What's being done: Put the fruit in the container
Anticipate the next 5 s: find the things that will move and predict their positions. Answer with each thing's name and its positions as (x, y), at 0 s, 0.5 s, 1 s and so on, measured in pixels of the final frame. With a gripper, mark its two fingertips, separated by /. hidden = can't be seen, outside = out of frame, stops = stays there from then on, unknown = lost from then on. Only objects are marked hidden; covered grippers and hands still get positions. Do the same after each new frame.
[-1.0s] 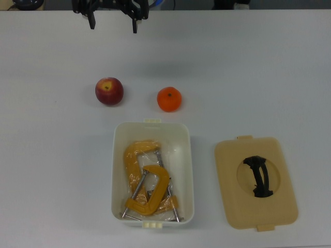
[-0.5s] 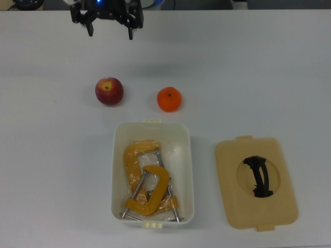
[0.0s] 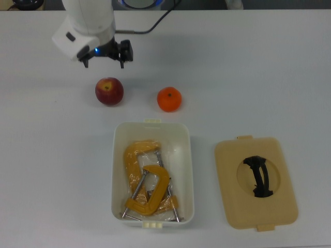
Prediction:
red apple: (109, 91) (109, 91) (108, 91) (107, 98) (117, 119) (140, 148) (145, 153) stops
orange: (169, 99) (169, 99) (169, 99) (169, 99) (169, 99) (169, 99) (169, 99) (169, 99) (169, 100) (163, 97) (153, 105)
gripper: (88, 66)/(121, 66) (91, 86)/(121, 85) (94, 88)/(121, 88) (81, 80)/(112, 81) (94, 108)/(129, 107) (109, 122)/(147, 124) (140, 95)/(173, 91) (151, 91)/(179, 84) (157, 101)/(183, 93) (155, 103)/(178, 98) (137, 96)/(165, 92)

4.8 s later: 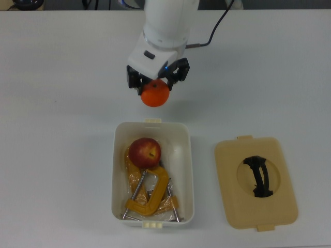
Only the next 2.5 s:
red apple: (145, 153) (145, 153) (136, 154) stops
orange: (155, 93) (151, 121) (175, 157) stops
gripper: (141, 92)/(168, 89) (136, 118)/(167, 118) (134, 125)/(171, 128) (126, 80)/(163, 84) (98, 22)/(138, 27) (86, 12)/(125, 17)

